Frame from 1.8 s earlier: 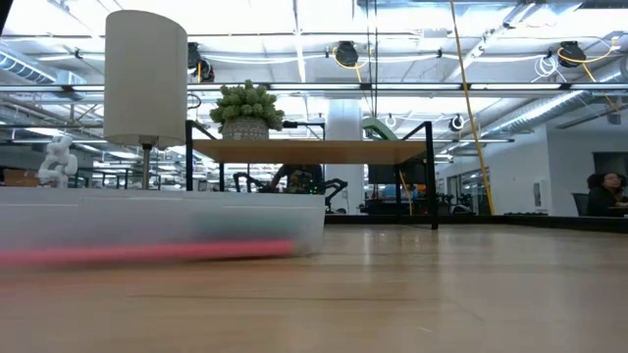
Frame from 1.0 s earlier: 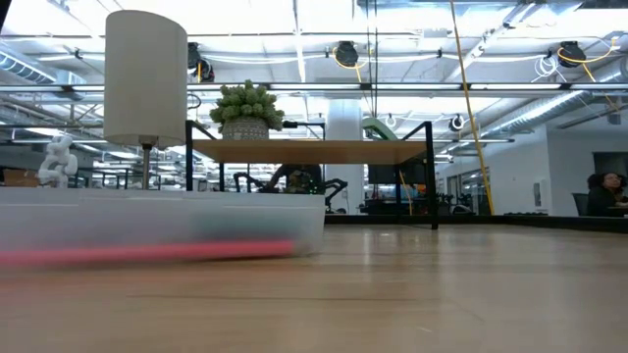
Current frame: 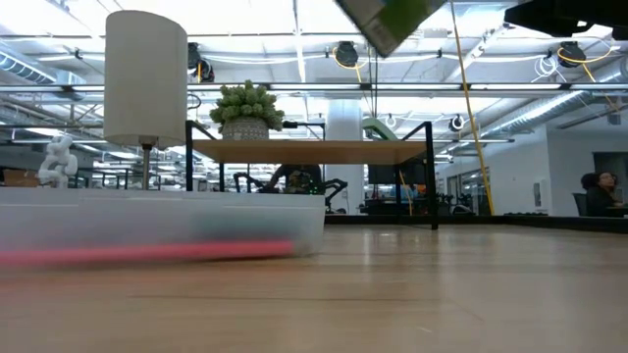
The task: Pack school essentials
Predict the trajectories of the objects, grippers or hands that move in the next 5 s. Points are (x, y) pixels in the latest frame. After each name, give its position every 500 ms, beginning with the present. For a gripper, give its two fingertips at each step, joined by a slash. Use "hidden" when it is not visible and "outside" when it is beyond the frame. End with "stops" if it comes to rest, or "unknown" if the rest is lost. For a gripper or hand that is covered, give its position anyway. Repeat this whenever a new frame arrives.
green and yellow crayon box: (391, 8) (295, 47) (199, 87) (174, 134) (178, 162) (188, 174) (188, 174) (188, 186) (190, 203) stops
robot's left gripper: outside outside (200, 60)/(195, 55) (186, 108)/(185, 108) (182, 128)/(182, 131) (194, 126)/(195, 127) (227, 83)/(232, 80) (211, 152)/(212, 152) (219, 144)/(219, 143) (260, 82)/(261, 81) outside
robot's right gripper: (560, 3)/(512, 13) outside/(515, 11) outside/(515, 11) (568, 0)/(516, 11) (567, 2)/(516, 12) (567, 3)/(516, 12) (567, 3)/(516, 12) (568, 6)/(516, 14) (568, 6)/(516, 14) outside/(514, 5) outside

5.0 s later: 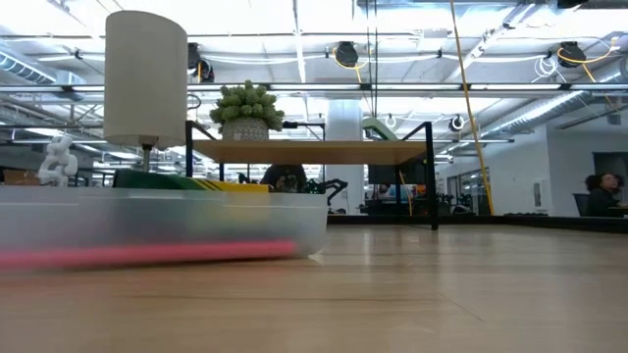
robot's left gripper: outside outside outside (236, 8)/(235, 6) stops
robot's right gripper: outside outside (518, 4)/(518, 4) (499, 27)/(499, 27) (476, 68)/(476, 68) (484, 70)/(484, 70) (521, 55)/(521, 55) (498, 59)/(498, 59) (485, 79)/(485, 79) (491, 88)/(491, 88) (492, 99)/(492, 99)

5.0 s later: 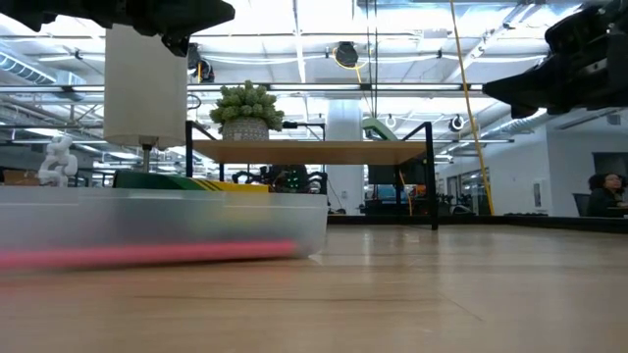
robot's left gripper: (235, 12)/(234, 10) (235, 13)/(234, 11) (234, 16)/(234, 15) (232, 18)/(231, 17) (191, 48)/(189, 47) (166, 56)/(165, 55) (163, 70)/(162, 69) (152, 71)/(152, 71) (147, 79)/(146, 79) stops
robot's right gripper: (492, 99)/(492, 99) (501, 95)/(501, 95) (502, 91)/(502, 91) stops

